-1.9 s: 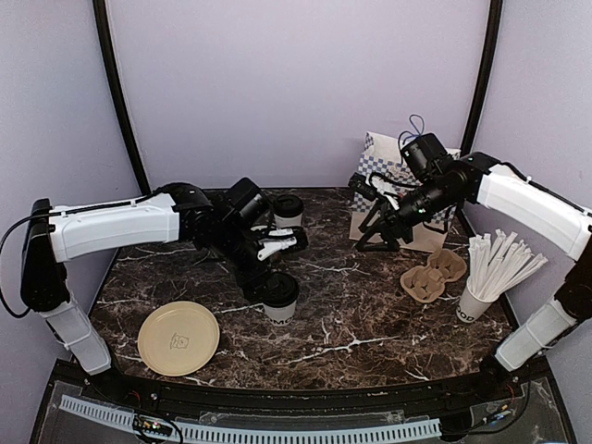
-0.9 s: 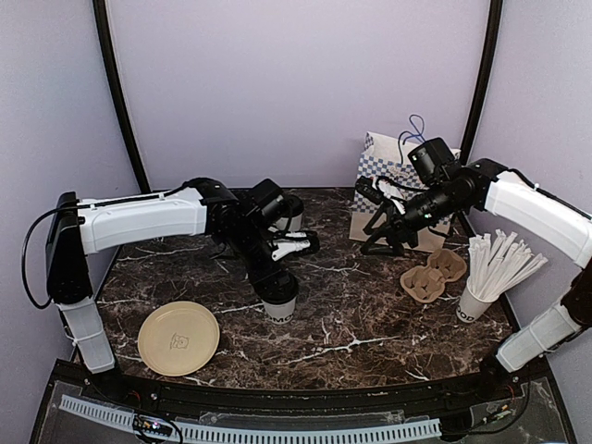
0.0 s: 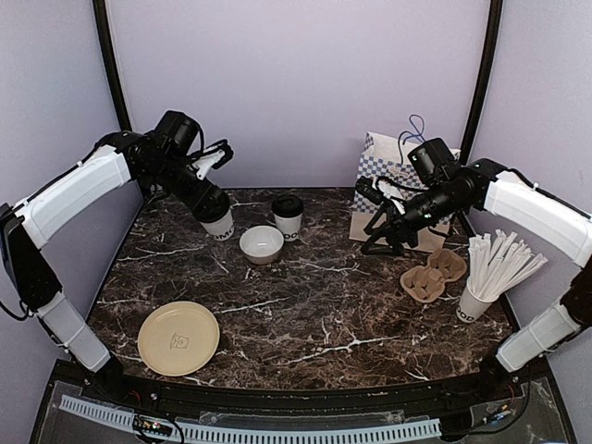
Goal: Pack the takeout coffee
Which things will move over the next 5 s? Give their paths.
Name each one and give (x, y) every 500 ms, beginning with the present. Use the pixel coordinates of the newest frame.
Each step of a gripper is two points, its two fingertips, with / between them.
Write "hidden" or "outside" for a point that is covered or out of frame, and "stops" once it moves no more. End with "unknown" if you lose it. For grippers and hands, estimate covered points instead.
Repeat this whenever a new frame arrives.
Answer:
white coffee cup with black lid: (216, 217) (204, 210) (206, 213) stops
blue checkered paper bag: (405, 193) (405, 193) (405, 193) (405, 193) (405, 193) (405, 193) (405, 193) (402, 198) (393, 209) (374, 221) (365, 234)
brown cardboard cup carrier: (433, 275) (433, 275) (433, 275) (433, 275) (433, 275) (433, 275) (433, 275) (433, 277) (433, 282) (434, 285) (436, 287)
robot's left gripper: (204, 194)/(224, 209) (191, 192)/(212, 200) (195, 195)/(216, 202) (194, 198)/(220, 206) (191, 162)/(222, 175) (193, 168)/(219, 181) (204, 171)/(226, 183) (208, 175)/(228, 186) (209, 176)/(228, 187) (212, 178)/(229, 188) (245, 168)/(258, 185)
robot's right gripper: (363, 251)/(368, 232) (363, 250)/(368, 231) (362, 252)/(367, 233) (362, 248)/(367, 229) (400, 157)/(414, 143) (419, 141)/(434, 134) (422, 139)/(436, 132) (416, 146)/(417, 145) (373, 172)/(373, 171) (359, 210)/(359, 209) (360, 261)/(360, 260)

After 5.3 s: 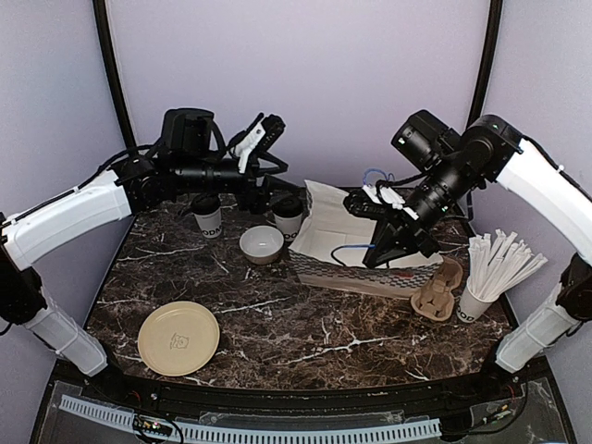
blue checkered paper bag: (364, 242) (366, 249) (366, 250) (366, 250) (369, 247) (333, 231) (306, 240) (285, 260) (278, 264) stops
brown cardboard cup carrier: (438, 290) (439, 291) (439, 291) (439, 291) (442, 287) (441, 280) (440, 278) (440, 278) (441, 279) (430, 283) (413, 285)
robot's left gripper: (286, 168)/(299, 192) (334, 177)/(345, 204) (352, 180)/(360, 211) (364, 182)/(370, 208) (371, 198)/(372, 199) (329, 188)/(329, 189) (283, 200)/(283, 201) (271, 207)/(271, 208) (265, 201)/(271, 211) (257, 200)/(264, 211) (251, 200)/(258, 211)
robot's right gripper: (368, 266)/(367, 265) (378, 269)/(378, 268) (378, 269)/(378, 268) (378, 271)/(377, 270) (381, 272)/(375, 263) (412, 226)/(405, 203) (411, 247)/(409, 228) (415, 286)/(416, 280) (426, 289)/(426, 289) (409, 296)/(410, 295) (375, 270)/(375, 269)

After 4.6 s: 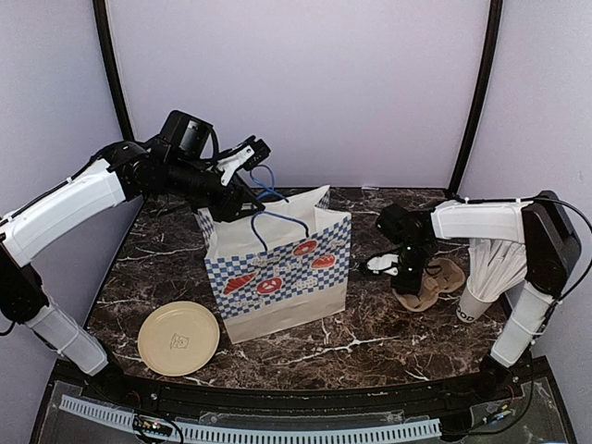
brown cardboard cup carrier: (428, 284) (410, 285) (402, 285) (402, 285) (402, 285) (403, 276) (400, 234) (360, 184) (308, 180) (273, 226) (275, 222)
robot's left gripper: (255, 199)/(262, 210) (250, 201)/(257, 212) (246, 197)/(258, 214) (247, 197)/(258, 215) (247, 197)/(258, 215) (247, 198)/(258, 216) (256, 192)/(265, 208) (270, 185)/(275, 193) (281, 191)/(281, 192) (287, 198)/(287, 198) (287, 201)/(288, 201)
robot's right gripper: (401, 291)/(401, 291) (375, 271)/(376, 269) (389, 281)/(394, 269) (398, 288)/(404, 275) (399, 290)/(404, 278) (399, 289)/(402, 281) (399, 244)/(403, 235) (371, 170)/(374, 156) (306, 193)/(304, 175) (282, 238)/(276, 217) (279, 241)/(276, 223)

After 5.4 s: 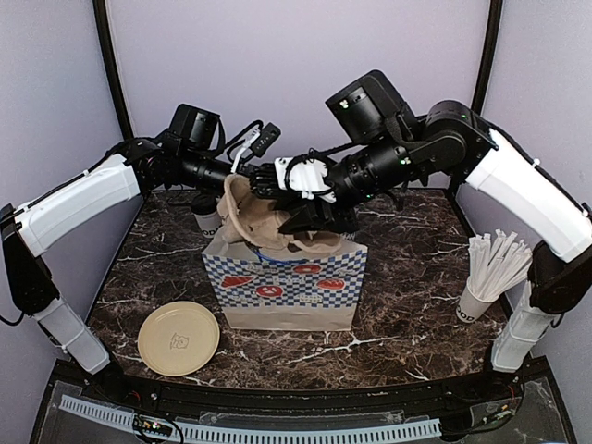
blue checkered paper bag: (285, 267) (285, 267) (286, 268) (287, 269) (287, 270) (286, 270) (288, 271) (288, 270) (289, 268) (293, 272) (304, 299)
brown cardboard cup carrier: (277, 221) (275, 215) (276, 224) (277, 237) (275, 244) (269, 242) (282, 248) (288, 245) (295, 247) (300, 269) (311, 287)
robot's left gripper: (287, 201)/(288, 201) (287, 200)/(287, 201) (288, 201)/(288, 202) (286, 202)/(286, 203) (284, 200)/(284, 200) (284, 199)/(284, 200) (284, 200)/(284, 201) (279, 197)/(279, 198) (259, 172)/(269, 188) (215, 149)/(234, 164) (212, 149)/(231, 163)
robot's right gripper: (281, 231)/(278, 212) (289, 218)/(286, 199) (273, 226)/(270, 208) (277, 248)/(274, 231) (274, 253)/(271, 235) (267, 251)/(264, 234) (282, 262)/(280, 245) (288, 252)/(289, 236) (297, 257)/(297, 241) (307, 279)/(306, 263) (324, 293)/(319, 276)

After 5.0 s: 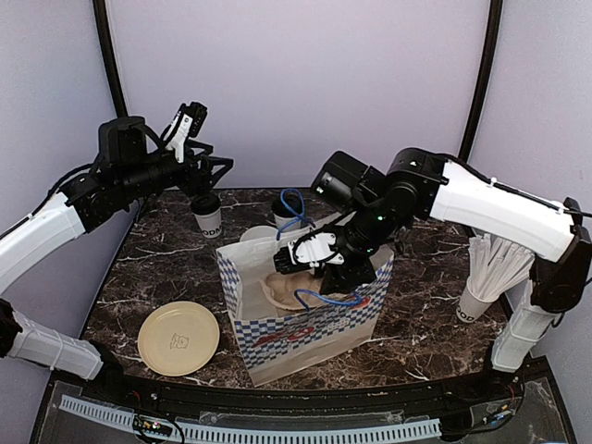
blue checkered paper bag: (304, 300) (303, 303) (301, 305) (299, 306) (299, 306) (298, 306) (298, 305) (297, 304) (297, 304) (301, 303) (336, 266)
robot's left gripper: (212, 149)/(231, 163) (213, 161)/(232, 175) (217, 167)/(234, 182) (218, 169)/(235, 184) (223, 174)/(238, 191) (246, 188)/(254, 214) (274, 216)/(281, 239) (245, 180)/(257, 206) (223, 200)/(236, 226) (222, 191)/(237, 216) (228, 189)/(243, 214)
robot's right gripper: (324, 293)/(319, 276) (310, 297)/(306, 281) (307, 309)/(303, 294) (310, 316)/(304, 300) (315, 321)/(306, 293) (328, 296)/(318, 261) (358, 252)/(351, 213) (363, 235)/(362, 199) (309, 258)/(303, 229) (308, 240)/(308, 239) (351, 211)/(351, 210)

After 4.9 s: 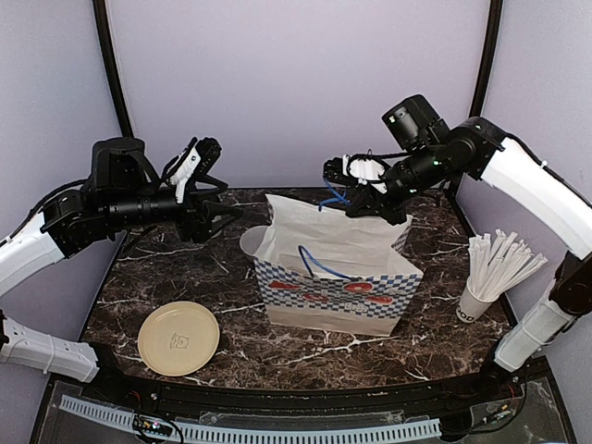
white coffee cup with black lid: (207, 216) (207, 216) (207, 216) (207, 216) (207, 216) (207, 216) (207, 216) (207, 216) (207, 216) (212, 222) (228, 241)
blue checkered paper bag: (336, 265) (336, 269) (336, 316) (333, 316) (331, 287) (335, 258) (365, 250) stops
robot's left gripper: (227, 188)/(242, 213) (226, 187)/(242, 213) (208, 173)/(232, 193) (204, 170)/(229, 188) (199, 170)/(225, 184) (196, 177)/(220, 185) (200, 178)/(224, 184) (190, 192)/(217, 197) (193, 199)/(217, 204) (195, 198)/(216, 201) (196, 176)/(218, 183)
robot's right gripper: (349, 214)/(349, 213) (344, 235)/(343, 234) (340, 297)/(339, 296) (342, 305)/(342, 304) (335, 220)/(336, 219) (362, 199)/(362, 199) (385, 192)/(389, 182) (387, 190)/(394, 174) stops

